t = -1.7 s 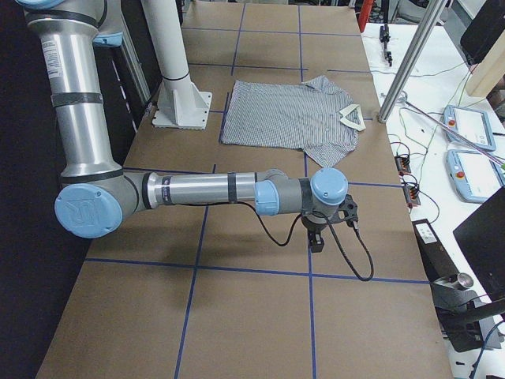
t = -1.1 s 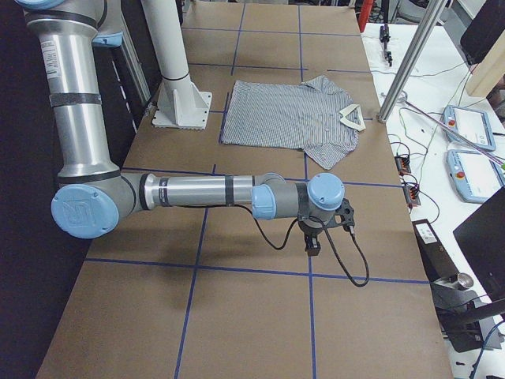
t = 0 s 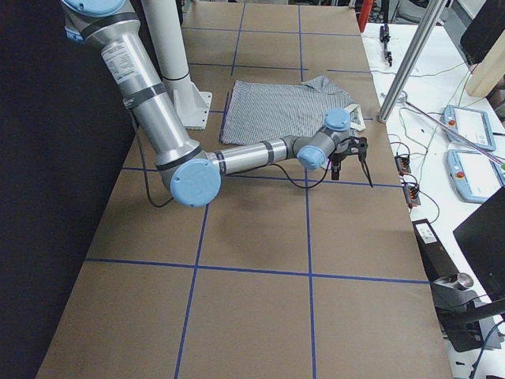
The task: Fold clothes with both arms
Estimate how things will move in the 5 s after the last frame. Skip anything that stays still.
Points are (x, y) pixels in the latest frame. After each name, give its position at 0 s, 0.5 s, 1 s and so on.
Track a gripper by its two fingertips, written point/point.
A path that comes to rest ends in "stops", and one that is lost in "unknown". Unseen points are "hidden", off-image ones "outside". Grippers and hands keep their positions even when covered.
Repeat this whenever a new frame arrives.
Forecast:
robot's left gripper: outside outside outside outside outside outside outside outside outside (303, 13)/(301, 17) (312, 46)/(311, 52)
robot's right gripper: (336, 162)/(335, 181) (335, 157)/(332, 169) (332, 161)/(330, 169) (332, 162)/(330, 170) (330, 166)/(328, 174) (330, 167)/(330, 168) (328, 150)/(328, 150) (326, 131)/(326, 131) (331, 133)/(330, 134) (337, 122)/(335, 131) (344, 124)/(341, 142)

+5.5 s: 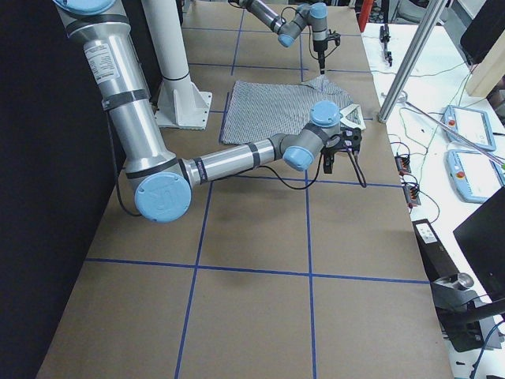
robot's left gripper: (321, 68)/(322, 75) (322, 73)/(323, 79) (322, 74)/(323, 80) (322, 75)/(322, 81) (322, 77)/(322, 80) (324, 78)/(324, 78) (324, 85)/(324, 85) (327, 93)/(327, 93) (324, 89)/(324, 91) (314, 74)/(315, 78) (301, 66)/(301, 69)
robot's right gripper: (332, 149)/(330, 170) (325, 157)/(323, 179) (324, 160)/(322, 182) (323, 161)/(321, 183) (323, 161)/(320, 182) (323, 159)/(320, 181) (323, 157)/(321, 179) (324, 157)/(321, 179) (324, 155)/(322, 177) (320, 130)/(314, 150) (269, 117)/(259, 133)

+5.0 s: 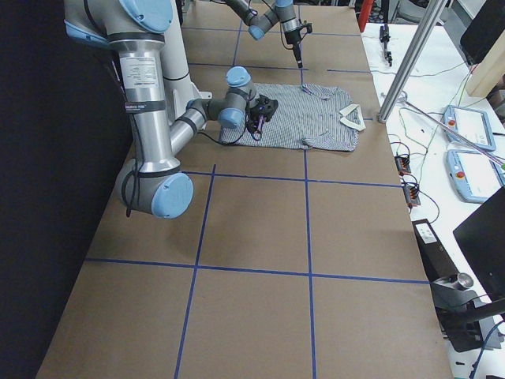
robot's left gripper: (301, 66)/(302, 69) (299, 65)/(299, 68) (299, 65)/(299, 68) (299, 65)/(299, 68) (299, 65)/(299, 68) (298, 64)/(299, 66) (271, 64)/(274, 66) (247, 75)/(250, 80) (240, 79)/(242, 84) (236, 80)/(238, 85) (237, 83)/(237, 84)
robot's right gripper: (271, 116)/(262, 133) (240, 128)/(231, 141) (231, 132)/(222, 143) (230, 134)/(222, 144) (228, 140)/(225, 144) (227, 141)/(227, 141) (229, 135)/(229, 135) stops

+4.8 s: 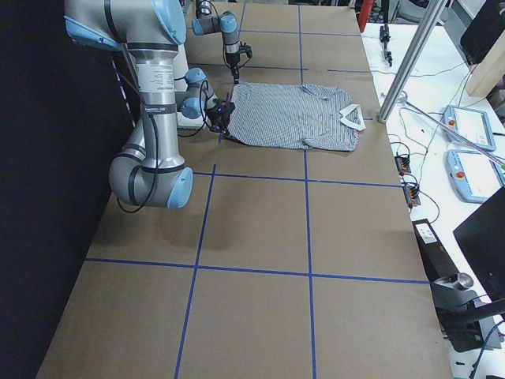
striped polo shirt: (290, 116) (285, 115) (281, 115) (281, 115) (289, 115) (298, 115) (302, 115) (305, 115) stops
robot's left gripper: (236, 82)/(238, 85) (235, 82)/(235, 82) (217, 75)/(217, 75) (224, 74)/(225, 74) (265, 80)/(265, 81) (301, 71)/(301, 71) (316, 69)/(316, 69) (321, 76)/(321, 76) stops
robot's right gripper: (228, 135)/(228, 135) (228, 134)/(228, 134) (215, 131)/(215, 131) (228, 120)/(228, 121) (270, 124)/(270, 125) (305, 131)/(305, 132) (326, 138)/(326, 138) (330, 142)/(330, 142) (331, 139)/(331, 140) (334, 137)/(334, 137) (337, 136)/(337, 136)

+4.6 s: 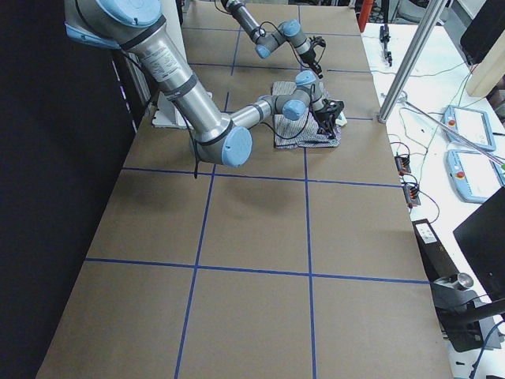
striped polo shirt: (307, 115) (307, 115) (307, 115) (307, 115) (307, 115) (307, 115) (307, 115) (307, 115) (306, 116) (302, 118) (298, 121)
robot's right gripper: (335, 137)/(335, 137) (337, 136)/(337, 136) (337, 138)/(336, 140) (337, 133)/(332, 141) (308, 133)/(302, 143) (288, 134)/(281, 144) (284, 140)/(278, 149) (281, 142)/(275, 150) (279, 144)/(274, 150) (277, 146)/(276, 147) (267, 144)/(267, 144)

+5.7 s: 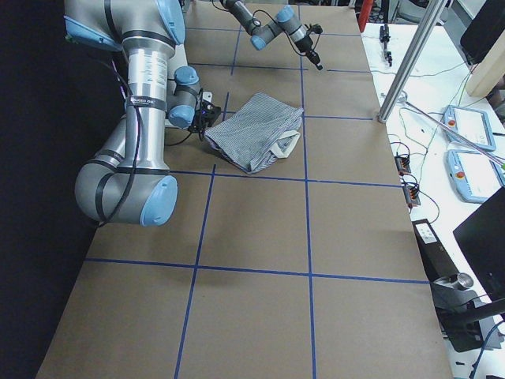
striped polo shirt: (256, 132) (243, 136) (238, 137) (238, 137) (238, 137) (238, 137) (240, 136) (247, 130) (254, 124) (264, 117) (289, 107)
robot's left gripper: (321, 70)/(322, 70) (308, 66)/(309, 66) (275, 75)/(276, 76) (249, 91)/(251, 93) (244, 93)/(247, 97) (245, 94)/(247, 98) (245, 96)/(247, 99) (247, 98)/(247, 98) (258, 84)/(258, 85) (290, 77)/(290, 77) (333, 78)/(333, 78)
robot's right gripper: (204, 133)/(204, 133) (186, 136)/(183, 140) (229, 122)/(219, 137) (261, 128)/(251, 144) (263, 132)/(253, 147) (263, 132)/(253, 147) (263, 131)/(253, 146) (263, 130)/(253, 146) (263, 129)/(253, 145) (263, 127)/(253, 143) (265, 123)/(255, 139)

